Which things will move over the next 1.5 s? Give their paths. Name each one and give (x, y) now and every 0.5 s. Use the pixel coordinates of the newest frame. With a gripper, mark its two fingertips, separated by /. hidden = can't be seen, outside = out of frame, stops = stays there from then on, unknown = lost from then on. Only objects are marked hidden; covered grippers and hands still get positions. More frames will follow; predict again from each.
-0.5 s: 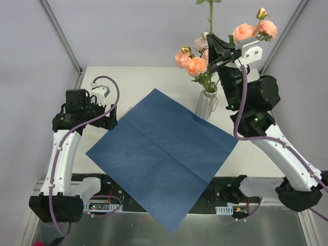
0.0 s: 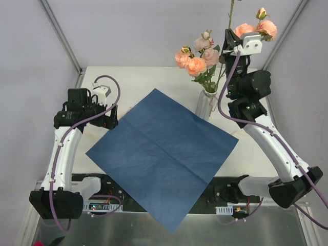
peach rose stem with green leaves: (229, 28) (222, 32) (212, 42) (201, 52)
robot's right gripper: (228, 28)/(229, 28) (222, 34)/(222, 34) (216, 56)/(219, 56) (212, 68)/(235, 69)

